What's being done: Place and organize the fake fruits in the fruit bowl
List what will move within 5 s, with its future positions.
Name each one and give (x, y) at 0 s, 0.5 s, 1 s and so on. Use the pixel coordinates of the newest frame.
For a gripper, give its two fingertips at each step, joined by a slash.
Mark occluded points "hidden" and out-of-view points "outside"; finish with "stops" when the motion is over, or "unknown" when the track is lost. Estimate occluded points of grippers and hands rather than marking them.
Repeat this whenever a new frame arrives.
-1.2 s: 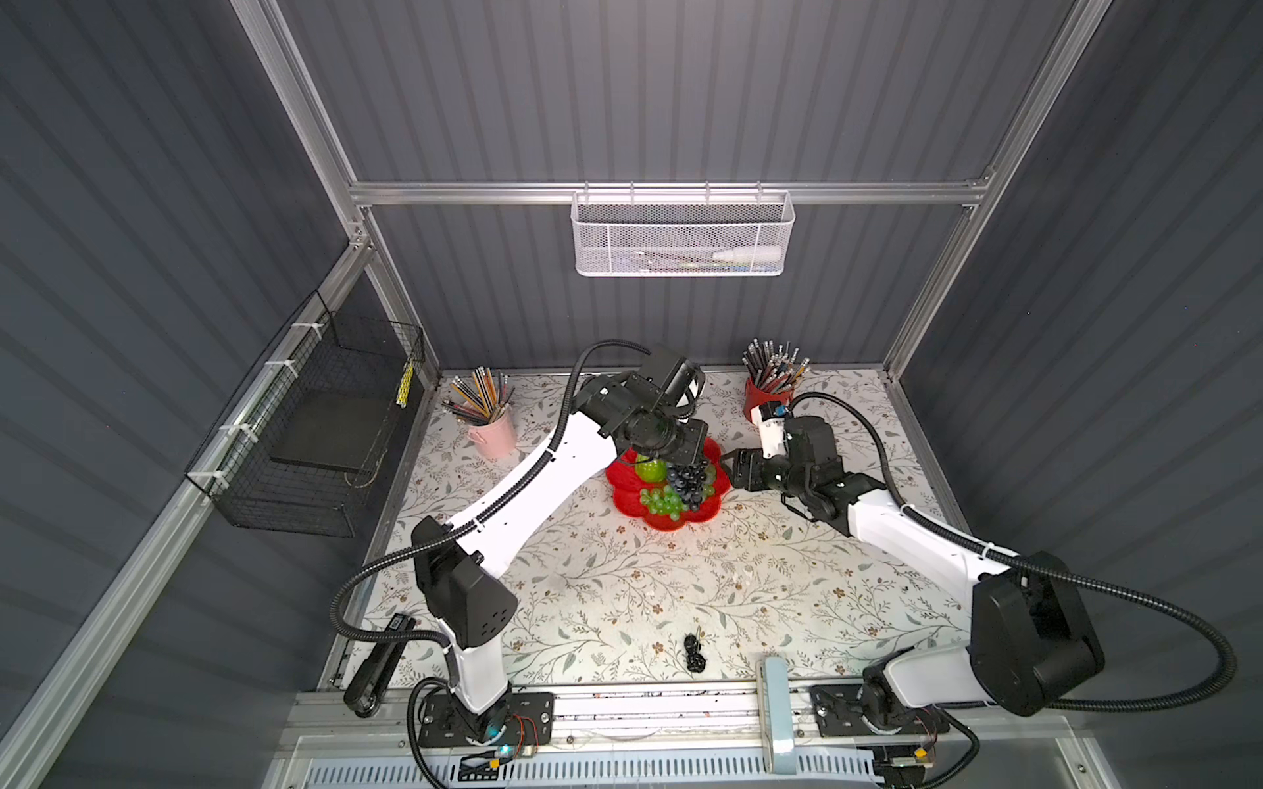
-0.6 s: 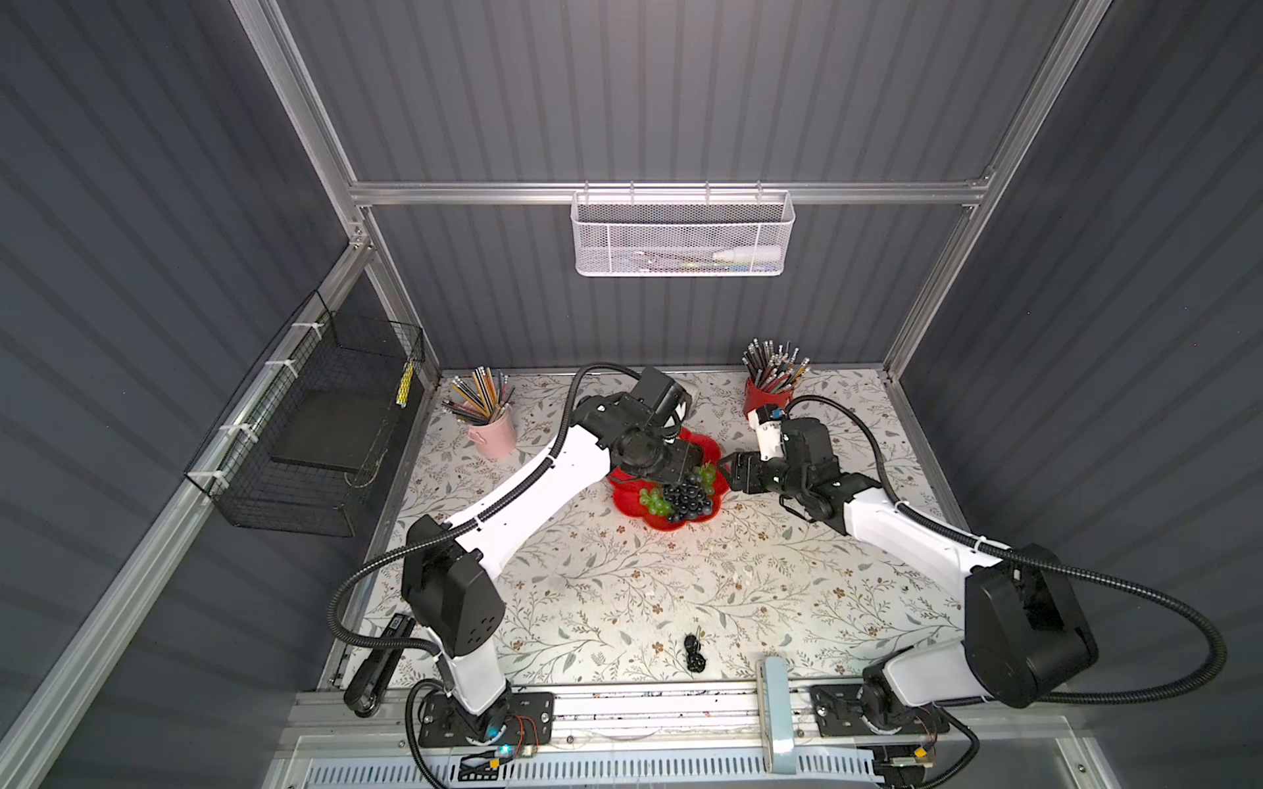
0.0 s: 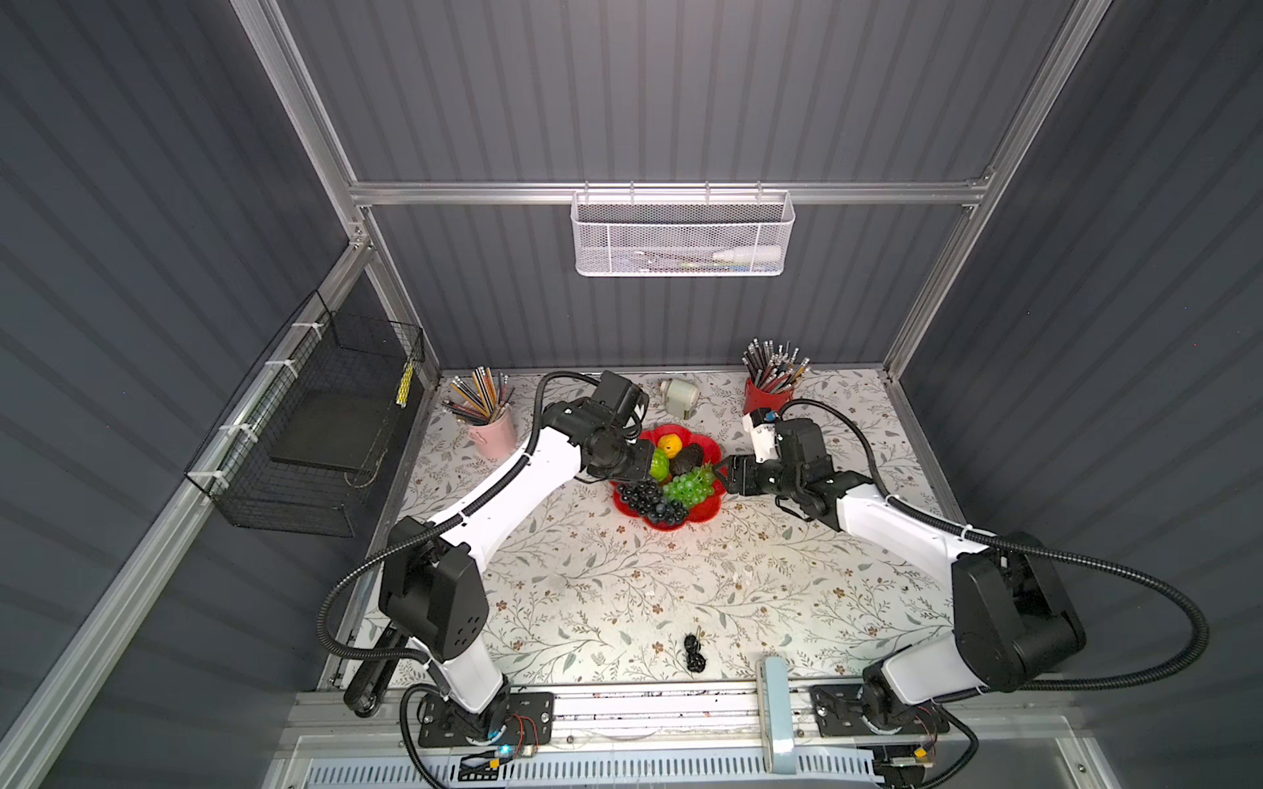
small black cherry pair: (693, 653) (693, 653) (693, 653) (693, 653) (693, 653) (693, 653) (693, 653) (694, 647) (698, 619) (698, 503) (663, 476)
robot's left gripper: (642, 472)/(642, 472) (634, 469)/(635, 469) (634, 464)/(635, 464) (617, 451)/(650, 454) (592, 455)/(637, 456) (575, 469)/(621, 466) (574, 470)/(620, 466) (574, 471)/(620, 467) (575, 472)/(620, 468) (563, 485)/(610, 479) (552, 493)/(600, 485)
robot's right gripper: (713, 469)/(740, 467) (705, 468)/(730, 465) (691, 479)/(714, 474) (693, 475)/(718, 470) (711, 486)/(738, 480) (692, 619)/(721, 604) (689, 636)/(709, 627) (694, 635)/(700, 632) (697, 615)/(698, 614) (701, 485)/(702, 485) (664, 461)/(665, 461)

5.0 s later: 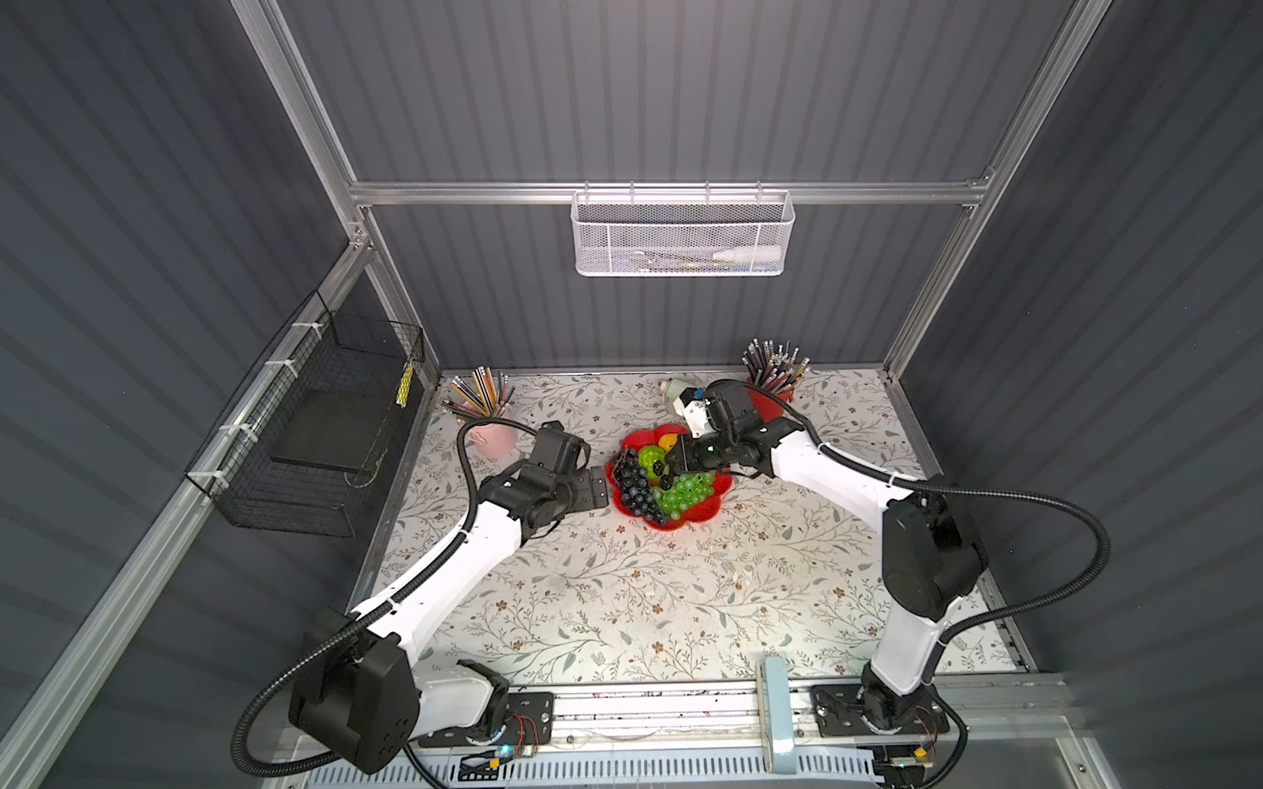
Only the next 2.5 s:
robot's left gripper: (552, 492)/(600, 485) (551, 495)/(599, 486) (551, 495)/(599, 487) (530, 468)/(581, 458) (491, 480)/(539, 477) (483, 490)/(530, 485)
robot's right gripper: (665, 460)/(666, 460) (659, 469)/(660, 469) (649, 466)/(668, 465) (687, 415)/(730, 404) (826, 449)/(879, 448) (816, 479)/(863, 482)

